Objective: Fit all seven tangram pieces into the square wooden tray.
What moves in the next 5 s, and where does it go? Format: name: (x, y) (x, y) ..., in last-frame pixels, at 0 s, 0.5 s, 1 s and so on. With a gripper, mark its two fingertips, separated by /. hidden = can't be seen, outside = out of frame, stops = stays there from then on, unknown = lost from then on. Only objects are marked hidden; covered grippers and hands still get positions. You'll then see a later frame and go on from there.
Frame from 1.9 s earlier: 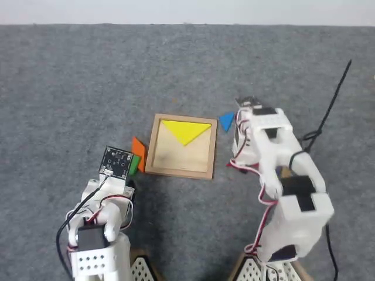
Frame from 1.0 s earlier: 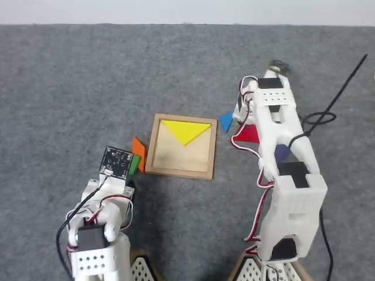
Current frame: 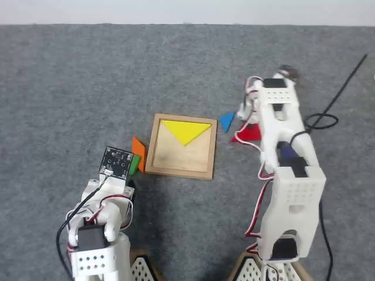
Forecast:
red large triangle: (254, 132) (255, 132) (258, 130) (262, 128) (263, 126) (264, 125) (262, 125) (223, 131) (189, 143) (186, 143) (184, 143)
right gripper: (248, 121)/(266, 132) (236, 123)/(255, 131) (243, 124)/(262, 128) (251, 124)/(269, 124) (254, 125)/(270, 122) (255, 127)/(268, 124) (255, 128)/(265, 127) (216, 132)/(227, 130) (183, 146)/(193, 146) (180, 145)/(190, 145) (178, 144)/(188, 145)

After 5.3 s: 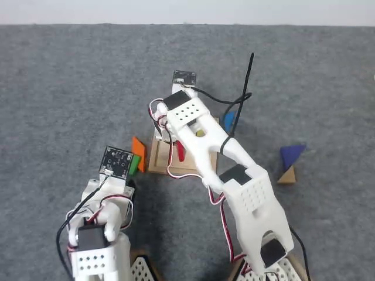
red large triangle: (182, 143) (172, 145) (179, 141) (179, 141) (174, 143) (170, 144) stops
right gripper: (176, 144)/(186, 145) (163, 145)/(175, 145) (176, 135)/(190, 136) (181, 128)/(195, 130) (183, 135)/(194, 137) (184, 143)/(193, 144) (189, 142)/(196, 142) (223, 133)/(231, 133) (262, 144)/(270, 143) (291, 167)/(299, 166) (271, 177)/(279, 176)

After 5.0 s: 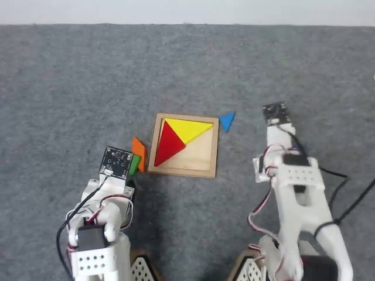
red large triangle: (168, 145) (168, 145) (168, 145) (164, 144) (160, 144) (161, 146) (174, 153) (185, 158) stops
square wooden tray: (184, 145) (184, 145) (184, 145) (180, 146) (175, 146) (177, 148) (190, 153) (202, 159) stops
yellow large triangle: (187, 129) (187, 129) (187, 129) (184, 129) (180, 130) (181, 131) (193, 136) (204, 141) (206, 142) (206, 142) hidden
left gripper: (116, 185)/(131, 186) (116, 185)/(131, 186) (116, 185)/(131, 186) (116, 185)/(131, 186) (116, 185)/(131, 186) (116, 185)/(131, 186) (116, 185)/(131, 186) (116, 184)/(131, 185) (115, 181)/(131, 183) (115, 181)/(131, 183) (105, 180)/(123, 183)
right gripper: (271, 177)/(279, 176) (233, 164)/(241, 162) (220, 154)/(229, 152) (211, 157)/(219, 155) (202, 159)/(210, 157) (201, 161)/(209, 158) (214, 162)/(222, 159) (225, 166)/(233, 163) (214, 167)/(222, 163) (195, 164)/(202, 160) (212, 163)/(219, 160)

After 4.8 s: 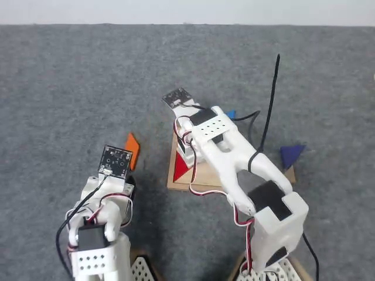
orange parallelogram: (132, 151) (132, 151) (132, 151) (132, 151) (132, 151) (129, 149) (129, 149) (131, 151) (143, 156) (149, 155) (145, 155)
left gripper: (115, 181)/(131, 183) (89, 179)/(110, 183) (84, 162)/(104, 169) (99, 157)/(117, 164) (114, 152)/(129, 159) (115, 146)/(129, 153) (120, 140)/(137, 148) (125, 148)/(141, 156) (139, 150)/(153, 159) (145, 145)/(161, 154) (140, 155)/(157, 165)
right gripper: (192, 160)/(199, 156) (243, 169)/(251, 166) (286, 198)/(294, 198) (285, 199)/(293, 199) (284, 200)/(292, 199) stops

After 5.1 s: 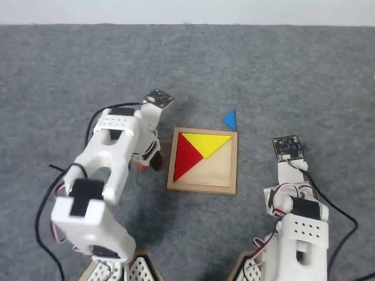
orange parallelogram: (145, 155) (142, 151) (141, 150) (142, 149) (164, 146) (198, 152) (212, 158) (213, 160) (213, 162) (217, 157) (220, 153)
left gripper: (139, 157)/(156, 167) (133, 146)/(150, 155) (133, 143)/(148, 151) (138, 144)/(150, 152) (160, 141)/(170, 148) (194, 148)/(204, 155) (206, 151)/(216, 158) (203, 147)/(213, 154) (200, 143)/(210, 150) (207, 149)/(216, 156) (214, 155)/(223, 162)
right gripper: (282, 201)/(290, 200) (282, 201)/(290, 200) (282, 201)/(290, 200) (282, 201)/(290, 200) (282, 201)/(290, 200) (286, 202)/(295, 202) (289, 203)/(298, 203) stops

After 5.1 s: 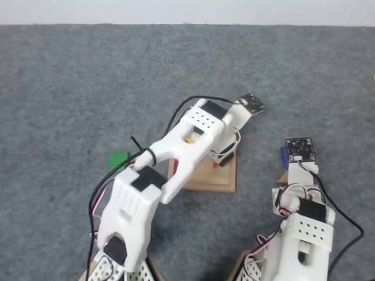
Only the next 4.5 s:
left gripper: (215, 156)/(224, 163) (214, 131)/(223, 136) (178, 111)/(187, 115) (127, 134)/(137, 136) (117, 167)/(127, 169) (119, 173)/(129, 174) (119, 174)/(129, 176) stops
right gripper: (289, 203)/(298, 203) (289, 202)/(298, 202) (291, 197)/(300, 197) (292, 182)/(303, 182) (288, 172)/(301, 172) (284, 175)/(299, 176) (285, 174)/(300, 176) (286, 173)/(301, 175) (288, 173)/(302, 174) (290, 173)/(301, 174)

